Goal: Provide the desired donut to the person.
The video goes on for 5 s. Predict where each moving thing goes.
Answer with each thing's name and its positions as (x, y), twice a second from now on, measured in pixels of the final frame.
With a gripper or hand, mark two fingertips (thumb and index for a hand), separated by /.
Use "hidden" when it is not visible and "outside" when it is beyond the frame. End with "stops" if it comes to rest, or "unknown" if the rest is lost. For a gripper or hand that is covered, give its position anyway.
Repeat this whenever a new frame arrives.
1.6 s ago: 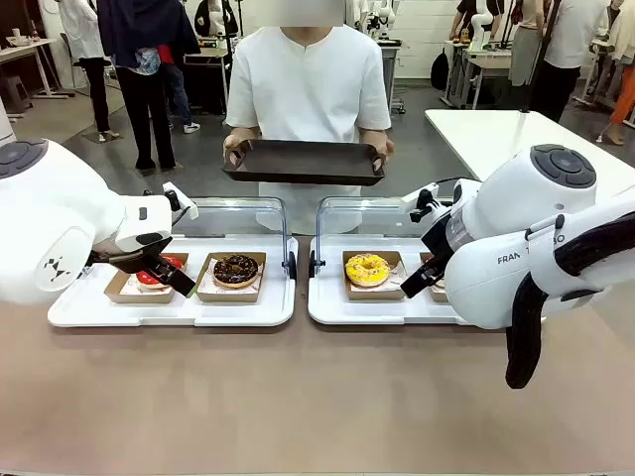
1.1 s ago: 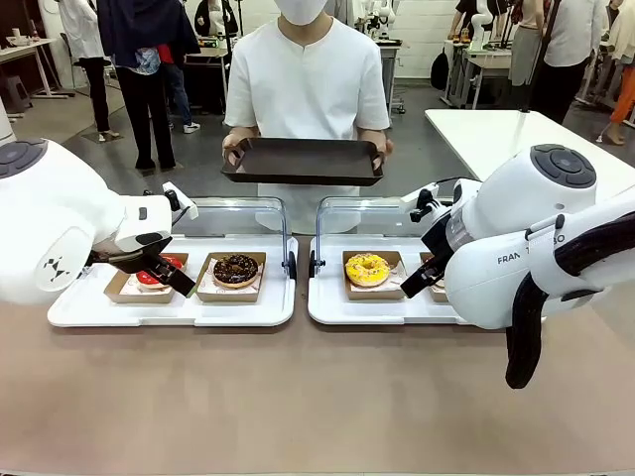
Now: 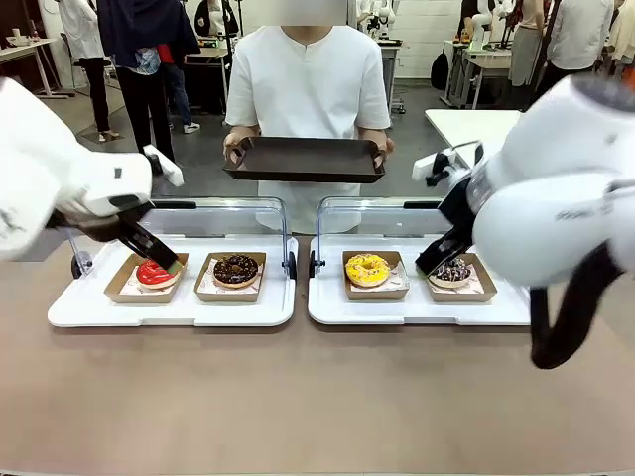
black serving tray: (305, 160) (305, 160) (305, 161) (303, 160) (303, 160) (302, 158) (300, 156) (300, 156) (296, 154) stops
human hand on the left: (227, 150)/(236, 160) (227, 150)/(236, 160) (226, 151)/(236, 161) (226, 151)/(235, 161) (225, 150)/(234, 160) (232, 144)/(234, 157) (242, 138)/(233, 156) stops
human hand on the right: (384, 152)/(377, 165) (384, 152)/(377, 165) (384, 152)/(377, 166) (383, 151)/(376, 165) (382, 151)/(376, 165) (382, 150)/(375, 165) (379, 146)/(375, 163) (375, 143)/(374, 162) (378, 144)/(375, 164) (366, 91)/(362, 85) (360, 146)/(366, 166)
robot's left gripper: (174, 270)/(140, 247) (122, 214)/(84, 188) (120, 209)/(82, 183) (114, 202)/(77, 178) (67, 175)/(55, 160) (3, 173)/outside outside outside outside stops
robot's right gripper: (458, 250)/(422, 273) (502, 211)/(459, 237) (503, 217)/(460, 243) (524, 214)/(492, 237) (582, 189)/(595, 200) outside outside outside stops

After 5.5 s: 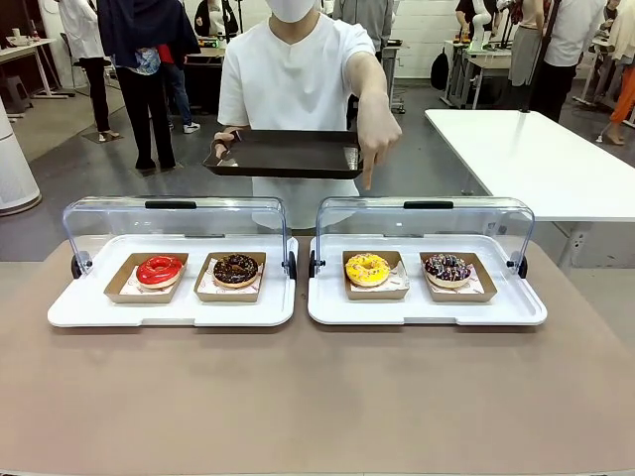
black serving tray: (284, 155) (280, 156) (278, 157) (283, 158) (291, 156) (293, 155) stops
robot's right gripper: outside outside outside outside outside outside (503, 187)/(519, 201) (443, 248)/(452, 274) (442, 249)/(452, 278) (440, 250)/(451, 279) (423, 249)/(434, 280)

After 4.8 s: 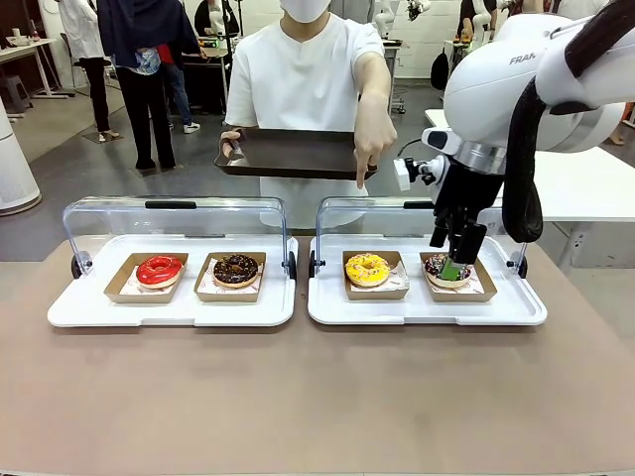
human hand on the right: (373, 164)/(360, 188) (373, 164)/(360, 188) (373, 164)/(360, 188) (372, 164)/(363, 187) (358, 150)/(362, 168) (379, 149)/(378, 167) (370, 146)/(375, 164) stops
robot's right gripper: (436, 248)/(447, 278) (411, 253)/(422, 285) (401, 266)/(410, 297) (395, 274)/(404, 303) (393, 275)/(401, 303) (400, 279)/(408, 305) (393, 280)/(401, 307) (395, 290)/(399, 303) (397, 296)/(398, 299) (397, 296)/(398, 297) (389, 284)/(389, 285)

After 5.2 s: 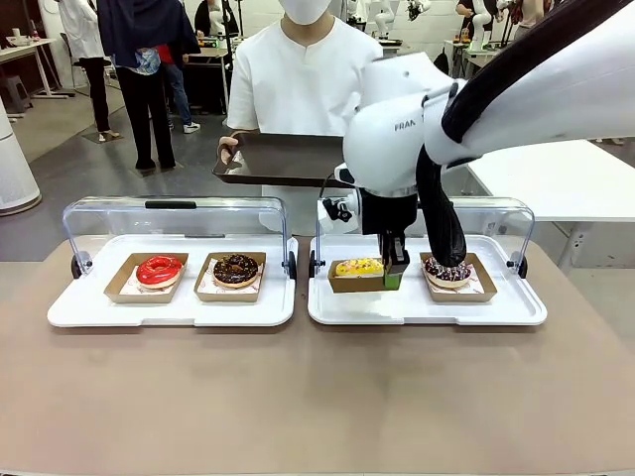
yellow sprinkled donut in cardboard box: (363, 275) (362, 256) (359, 212) (357, 181) (356, 181) (355, 181) (356, 172) (364, 141) (358, 139) (360, 153) (358, 167)
black serving tray: (297, 161) (298, 161) (298, 157) (297, 158) (296, 168) (295, 178) (293, 182) (293, 181) stops
human hand on the left: (236, 142)/(225, 162) (236, 143)/(226, 163) (234, 140)/(224, 159) (230, 142)/(219, 160) (224, 152)/(212, 170) (217, 162)/(204, 180) (214, 166)/(201, 184) (215, 165)/(202, 184) (216, 164)/(203, 182) stops
human hand on the right: (367, 148)/(372, 167) (368, 149)/(373, 167) (373, 145)/(376, 163) (380, 145)/(382, 163) (388, 153)/(390, 172) (396, 161)/(398, 181) (396, 165)/(398, 185) (388, 163)/(391, 187) (393, 158)/(393, 185) stops
robot's right gripper: (391, 284)/(391, 285) (394, 268)/(395, 268) (397, 196)/(397, 197) (388, 181)/(389, 181) (390, 179)/(390, 180) (391, 181)/(391, 181) (386, 170)/(386, 171) (395, 148)/(395, 149) (383, 142)/(383, 143) (384, 161)/(384, 161) (382, 174)/(383, 176)

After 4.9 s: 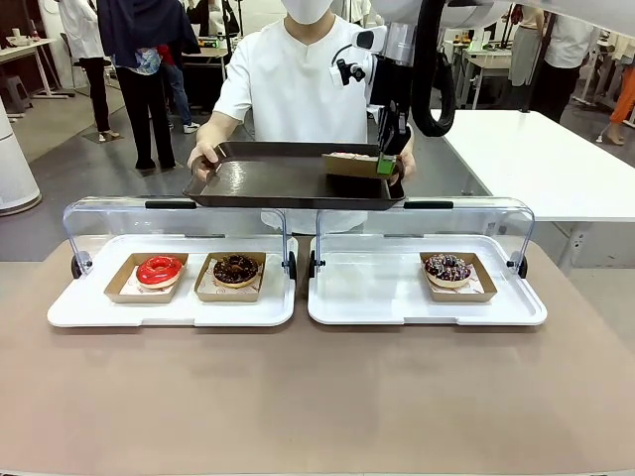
yellow sprinkled donut in cardboard box: (358, 166) (359, 172) (360, 178) (359, 180) (357, 178) (353, 178) (352, 172) (358, 159) (360, 162) stops
black serving tray: (294, 177) (294, 178) (294, 178) (292, 179) (290, 178) (287, 178) (288, 172) (300, 159) (308, 163) (310, 165) (313, 165)
human hand on the left: (216, 160)/(203, 178) (216, 161)/(203, 179) (216, 162)/(203, 179) (215, 162)/(201, 180) (210, 160)/(197, 180) (206, 161)/(193, 181) (208, 154)/(196, 175) (226, 143)/(216, 161) (242, 150)/(234, 164) stops
human hand on the right: (396, 159)/(392, 182) (396, 160)/(395, 182) (397, 161)/(399, 181) (396, 161)/(398, 182) (391, 156)/(399, 180) (386, 154)/(397, 179) (383, 148)/(396, 173) (381, 139)/(395, 164) (383, 148)/(392, 169) stops
robot's right gripper: (383, 172)/(383, 173) (380, 171)/(387, 182) (379, 166)/(388, 183) (381, 162)/(392, 181) (435, 164)/(450, 184) (506, 188)/(519, 216) (505, 189)/(518, 217) (513, 180)/(529, 208) (583, 151)/(602, 184) (611, 192)/(631, 223) (616, 201)/outside

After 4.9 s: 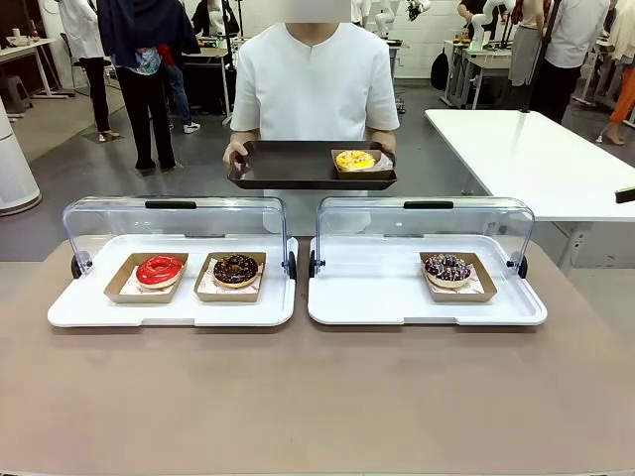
yellow sprinkled donut in cardboard box: (362, 165) (365, 166) (368, 164) (370, 164) (371, 163) (373, 157) (372, 156) (369, 158) stops
human hand on the left: (246, 153)/(237, 168) (247, 150)/(239, 166) (213, 118)/(206, 148) (142, 125)/(139, 149) (131, 157)/(119, 185) (130, 170)/(114, 199) (126, 169)/(112, 198) (125, 168)/(111, 198) (124, 168)/(110, 199) (131, 165)/(119, 196) (136, 163)/(125, 194)
human hand on the right: (383, 150)/(389, 168) (385, 150)/(391, 168) (387, 148)/(393, 166) (388, 148)/(394, 166) (390, 145)/(395, 163) (392, 141)/(397, 159) (390, 139)/(396, 157) (387, 140)/(393, 158) (385, 142)/(391, 159) (388, 143)/(394, 160) (391, 144)/(396, 161)
robot's left gripper: outside outside outside outside outside outside outside outside (41, 261)/(60, 221) (74, 298)/(92, 259) (84, 309)/(101, 274)

